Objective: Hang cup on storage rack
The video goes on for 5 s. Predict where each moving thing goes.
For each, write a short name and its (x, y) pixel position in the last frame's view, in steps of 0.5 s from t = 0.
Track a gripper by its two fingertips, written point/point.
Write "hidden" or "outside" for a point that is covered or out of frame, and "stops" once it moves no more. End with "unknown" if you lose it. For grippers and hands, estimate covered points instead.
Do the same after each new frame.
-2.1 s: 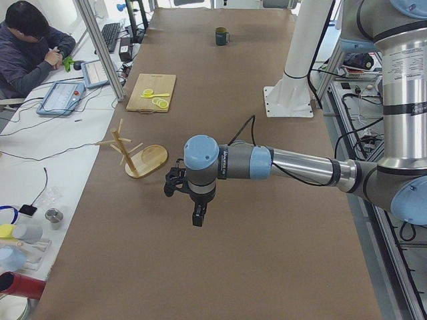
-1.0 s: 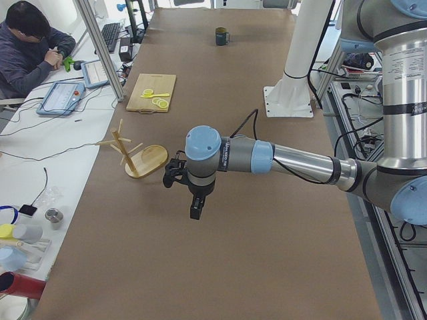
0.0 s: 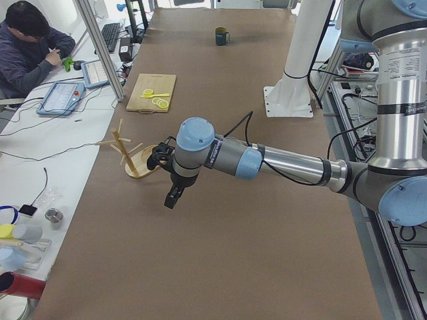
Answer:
dark blue mug: (222, 37) (222, 37) (222, 37) (222, 37) (222, 37) (220, 37) (219, 37) (213, 37) (207, 37) (201, 37) (198, 42)
robot's right gripper: (216, 3)/outside (213, 7)/(210, 2) (212, 21)/(209, 15) (212, 28)/(210, 23) (216, 30)/(213, 25) (215, 31)/(213, 27) (213, 30)/(212, 30) (212, 30)/(211, 30) (205, 30)/(205, 30) (197, 30)/(198, 30) (196, 34)/(197, 34)

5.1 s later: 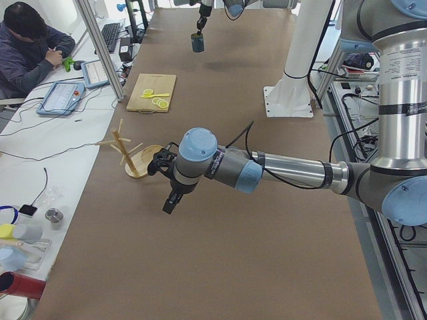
dark blue mug: (197, 43) (198, 54) (199, 66) (200, 78) (202, 85) (203, 93) (205, 97) stops
robot's left gripper: (169, 209)/(183, 188) (169, 209)/(183, 188) (169, 209)/(182, 188) (170, 210)/(183, 189) (170, 213)/(183, 192) (169, 216)/(182, 195) (169, 216)/(182, 195) (168, 216)/(182, 194) (167, 212)/(181, 192) (163, 192)/(179, 175) (172, 170)/(188, 155)
robot's right gripper: (196, 36)/(196, 35) (195, 47)/(196, 46) (200, 58)/(201, 58) (204, 71)/(205, 71) (205, 84)/(206, 84) (208, 90)/(209, 89) (210, 89)/(211, 89) (207, 89)/(216, 87) (204, 79)/(217, 74) (203, 62)/(212, 55) (198, 44)/(204, 35)

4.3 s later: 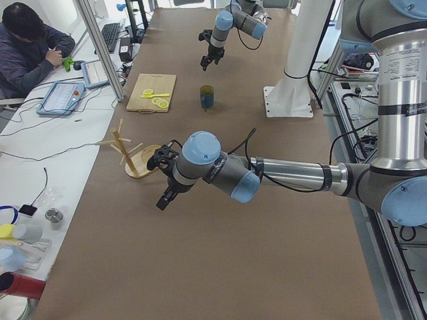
robot's left gripper: (163, 204)/(178, 185) (168, 177)/(183, 161) (175, 164)/(191, 149) (179, 151)/(193, 138) (183, 140)/(197, 129) (189, 129)/(202, 120) (196, 120)/(208, 112) (197, 113)/(208, 106) stops
robot's right gripper: (203, 70)/(214, 64) (201, 52)/(208, 44) (196, 34)/(200, 24) (198, 17)/(199, 8) (198, 12)/(197, 5) (203, 8)/(201, 2) (208, 7)/(207, 1) stops

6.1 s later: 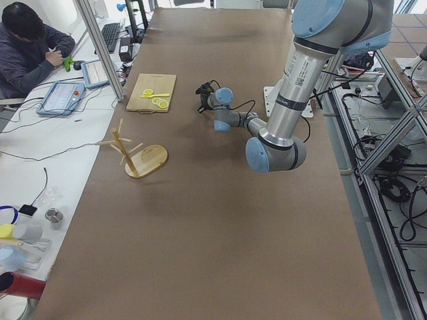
dark blue mug: (207, 97) (207, 97) (206, 97) (202, 93) (196, 89) (191, 85) (179, 81) (164, 77) (150, 77) (136, 86) (127, 98)
robot's left gripper: (199, 109)/(205, 105) (201, 108)/(203, 106) (202, 107)/(203, 106) (202, 105)/(202, 105) (198, 102)/(198, 102) (193, 98)/(193, 98) (185, 96)/(185, 96) (174, 92)/(174, 91) (162, 83)/(162, 82) (149, 90)/(149, 89) (139, 99)/(138, 99)

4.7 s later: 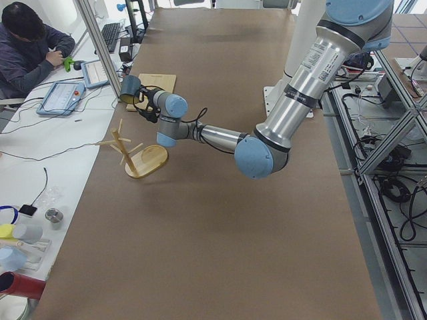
dark blue mug: (131, 89) (124, 103) (124, 111) (125, 117) (125, 124) (126, 125) stops
robot's left gripper: (145, 93)/(144, 92) (138, 104)/(137, 103) (138, 111)/(138, 111) (138, 119)/(137, 118) (139, 123)/(138, 123) (142, 123)/(142, 123) (146, 123)/(139, 121) (154, 123)/(139, 117) (164, 109)/(151, 100) (171, 115)/(167, 99) (171, 138)/(179, 121)

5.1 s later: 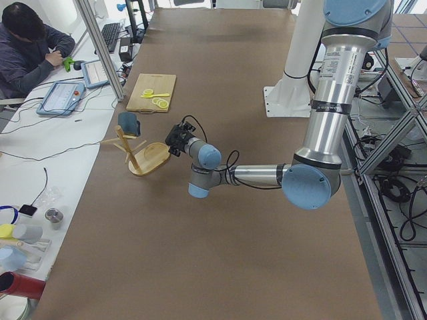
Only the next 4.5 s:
robot's left gripper: (170, 143)/(180, 127) (161, 156)/(175, 144) (148, 169)/(165, 160) (144, 188)/(161, 178) (157, 205)/(170, 190) (178, 213)/(184, 192) (198, 232)/(200, 208) (204, 250)/(205, 224) (199, 249)/(201, 224) (196, 243)/(199, 219)

